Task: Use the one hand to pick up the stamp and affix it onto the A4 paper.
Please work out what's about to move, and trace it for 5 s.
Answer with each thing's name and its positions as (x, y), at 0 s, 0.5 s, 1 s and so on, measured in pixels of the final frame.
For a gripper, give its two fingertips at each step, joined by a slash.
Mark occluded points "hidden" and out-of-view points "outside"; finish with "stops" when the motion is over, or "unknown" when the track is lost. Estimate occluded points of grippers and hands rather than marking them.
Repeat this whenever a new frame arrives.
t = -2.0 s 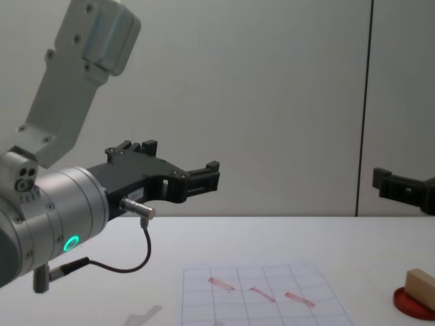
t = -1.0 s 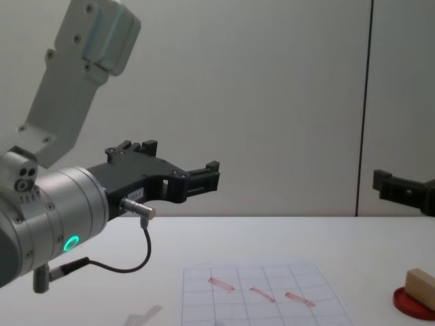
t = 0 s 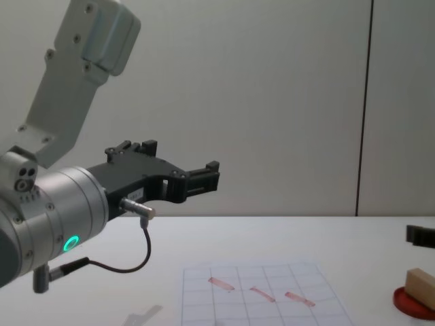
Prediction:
robot's right gripper: (407, 233)/outside (421, 231)/outside (418, 254)/outside (409, 272)/outside (400, 281)/outside (394, 282)/outside (395, 281)/outside (406, 280)/(427, 277) (412, 279)/(423, 277) (411, 283)/(423, 281) (409, 284)/(421, 282)

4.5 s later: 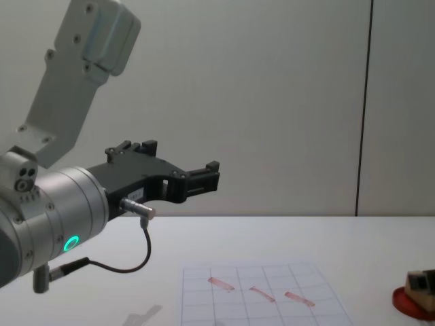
wooden stamp: (422, 290) (420, 291) (394, 270) (361, 244) (333, 232) (313, 241) (293, 250) (277, 260) (266, 271) (256, 281) (246, 288)
robot's right gripper: (411, 283)/(423, 281) (409, 284)/(421, 282) (395, 257)/(406, 255) (354, 226)/(364, 223) (308, 221)/(316, 217) (278, 228)/(285, 224) (276, 239)/(283, 234) (263, 258)/(270, 253) (252, 269)/(259, 264) (242, 275)/(250, 270) (232, 283)/(240, 277)

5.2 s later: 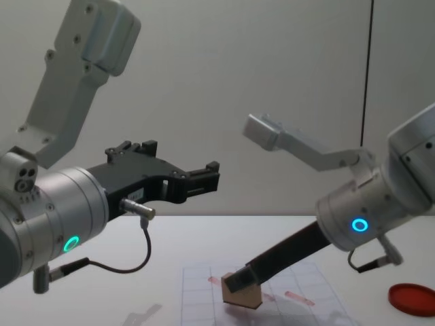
wooden stamp: (242, 291) (237, 294) (232, 297) (232, 301) (234, 305) (237, 309) (242, 301) (245, 262) (272, 233) (315, 223) (371, 233)
A4 paper with grid: (260, 299) (259, 299) (258, 299) (258, 301) (258, 304) (261, 306) (267, 300) (271, 296) stops
robot's right gripper: (228, 286)/(236, 280) (221, 290)/(228, 284) (219, 293)/(226, 287) (218, 297)/(226, 292) (223, 307)/(230, 302) (228, 319)/(236, 312) (230, 313)/(238, 306) (235, 262)/(244, 256) (249, 215)/(258, 211) (307, 220)/(317, 217) (359, 229)/(369, 226)

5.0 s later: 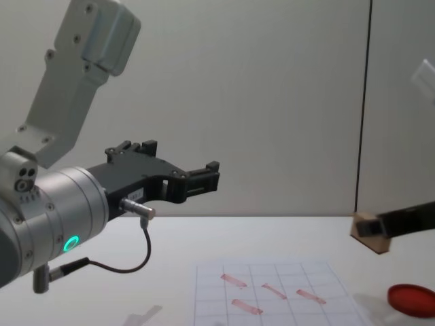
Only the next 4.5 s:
wooden stamp: (371, 233) (395, 243) (417, 263) (425, 274) (424, 276) (423, 280) (423, 285) stops
robot's right gripper: (359, 229)/(369, 226) (384, 241)/(395, 238) (405, 261)/(416, 258) (415, 271)/(425, 268) (414, 273)/(424, 270) (408, 278)/(423, 273) (396, 282)/(432, 271) (379, 262)/(423, 247) (351, 220)/(394, 202) (334, 194)/(376, 175)

